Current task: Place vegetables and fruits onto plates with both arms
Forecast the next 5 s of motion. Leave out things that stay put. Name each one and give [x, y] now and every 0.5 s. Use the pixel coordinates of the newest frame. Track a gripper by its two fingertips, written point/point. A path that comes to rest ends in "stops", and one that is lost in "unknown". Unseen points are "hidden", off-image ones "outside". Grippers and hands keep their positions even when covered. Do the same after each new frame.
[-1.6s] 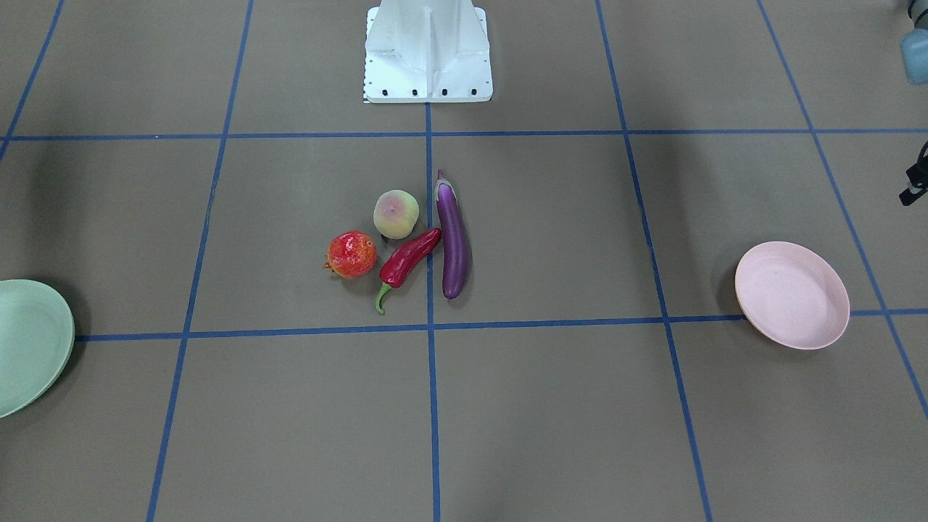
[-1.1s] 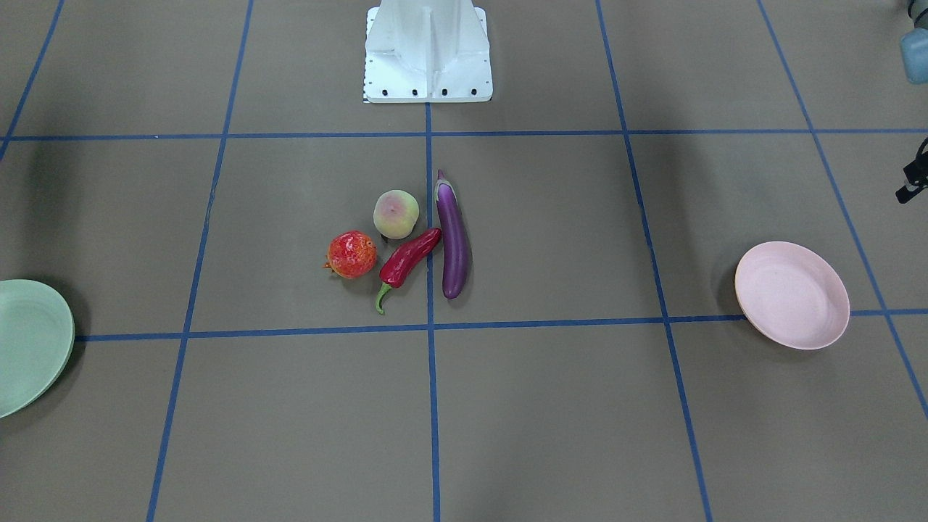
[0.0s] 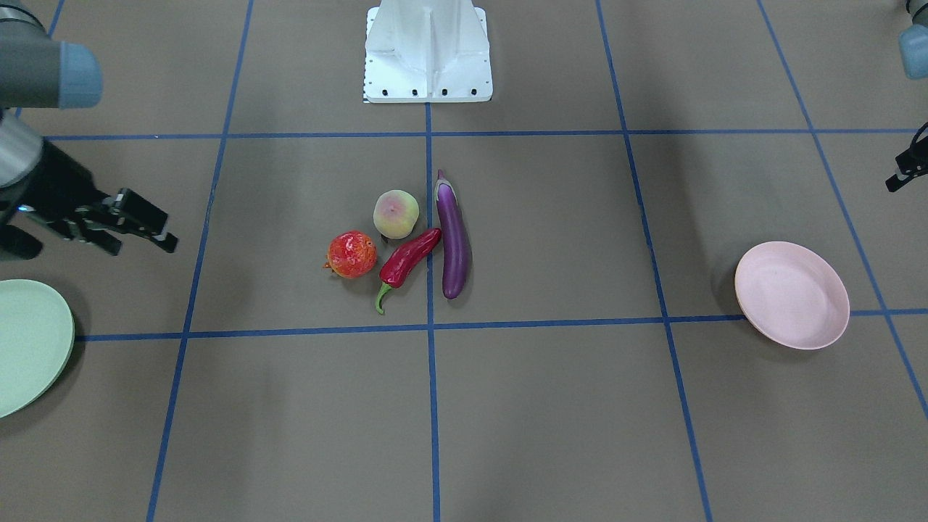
red pomegranate: [351, 255] [351, 255] [351, 255] [351, 255] [347, 257] [318, 273] [288, 288] [221, 307] [69, 333] hidden hidden
robot's left gripper: outside/[890, 190] outside/[889, 190] outside/[889, 190] outside/[888, 189] outside/[888, 189] outside/[888, 188] [925, 194]/[877, 187] [840, 201]/[795, 196] [704, 219]/[657, 218] [590, 239]/[541, 237] [515, 247]/[467, 241]
robot's right gripper: [173, 249]/[123, 251] [323, 239]/[276, 233] [366, 239]/[321, 230] [371, 249]/[327, 238] [375, 260]/[333, 247] [374, 261]/[336, 249] [346, 277]/[309, 265] [201, 325]/[160, 313] [46, 349]/outside outside outside

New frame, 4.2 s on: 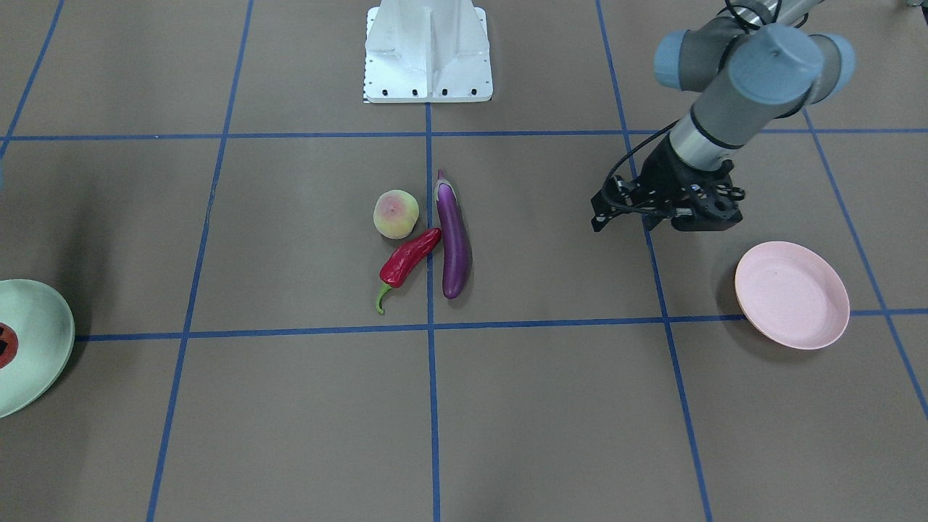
purple eggplant: [454, 239] [454, 239] [454, 239] [454, 239] [451, 239] [456, 240] [591, 276] [674, 294] [732, 303] [789, 312] [817, 316]
robot's left gripper: [648, 227]/[600, 227] [548, 248]/[499, 245] [502, 240]/[455, 232] [481, 227]/[436, 218] [474, 226]/[431, 219] [459, 219]/[437, 216] [567, 255]/[547, 255] [755, 275]/[734, 274] [821, 288]/[802, 288] [826, 288]/[806, 287] [838, 281]/[802, 280]
robot's right gripper: [7, 350]/outside outside outside [7, 334]/outside [11, 332]/outside [51, 325]/outside [214, 287]/[166, 277] [341, 247]/[296, 234] [392, 223]/[348, 211] [402, 216]/[359, 204] [414, 207]/[371, 196]

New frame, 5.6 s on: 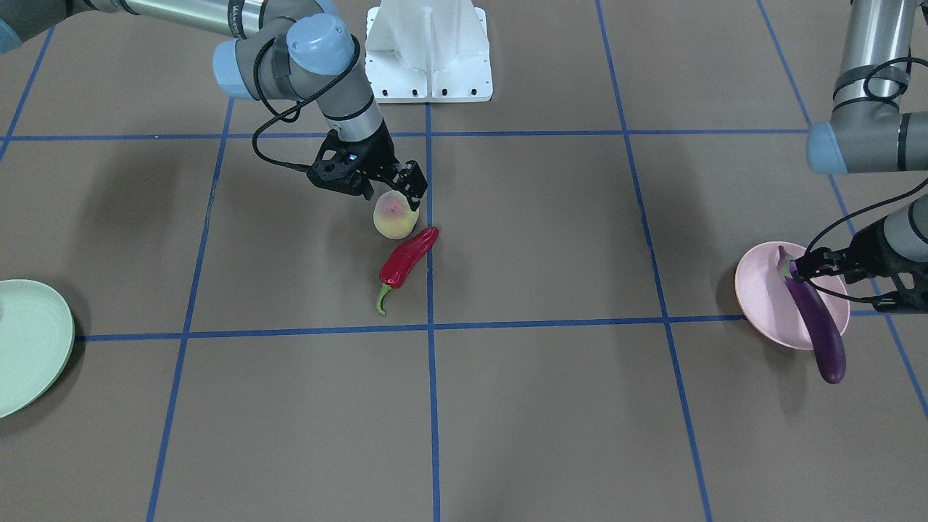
yellow-pink peach: [396, 213] [396, 213] [351, 231] [276, 262] [195, 292] [78, 320] [3, 335] [0, 328] [6, 320] [12, 313] [12, 313]
red chili pepper: [406, 261] [406, 261] [406, 261] [406, 261] [406, 261] [406, 261] [403, 265] [395, 275] [526, 276] [644, 277] [691, 286]
robot's left gripper: [843, 281]/[795, 279] [837, 282]/[787, 280] [741, 278]/[692, 277] [588, 265]/[539, 264] [490, 257]/[442, 252] [442, 253]/[396, 245] [424, 257]/[382, 250] [402, 262]/[385, 259] [517, 269]/[500, 267] [654, 267]/[637, 268] [743, 270]/[727, 272]
robot's right gripper: [417, 208]/[375, 197] [420, 213]/[377, 203] [418, 214]/[384, 204] [378, 228]/[343, 216] [219, 297]/[181, 280] [57, 344]/[15, 325] [4, 342]/outside outside [0, 330]/outside [17, 329]/outside [31, 326]/outside

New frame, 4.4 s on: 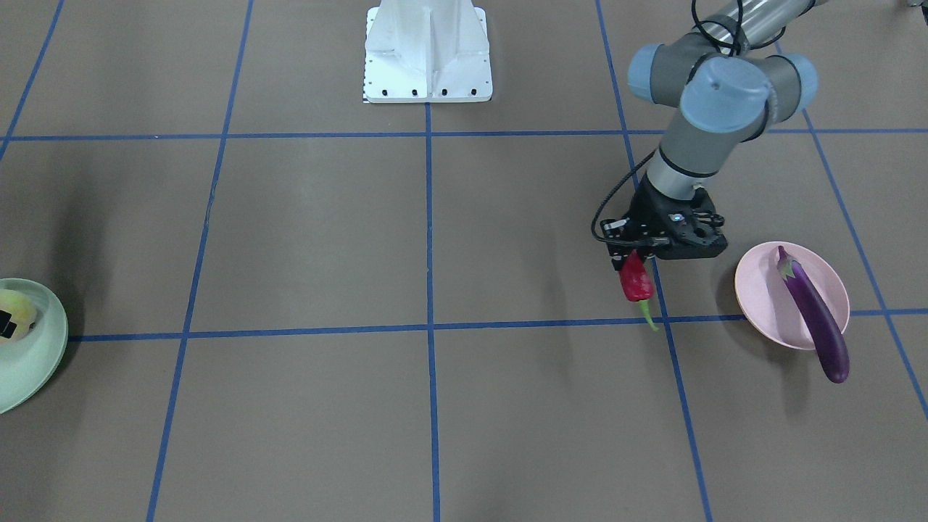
red chili pepper: [635, 276] [682, 284] [729, 293] [767, 300] stops
robot's left gripper: [631, 266]/[614, 267] [731, 268]/[715, 270] [788, 281]/[771, 283] [813, 274]/[764, 279] [852, 241]/[797, 238] [913, 234]/[855, 225] [924, 230]/[866, 223] [921, 229]/[864, 227] [924, 229]/[865, 225] outside/[876, 211] outside/[903, 197]
robot's right gripper: [14, 329]/outside [29, 327]/outside [33, 325]/outside [27, 317]/outside outside outside outside outside outside outside outside

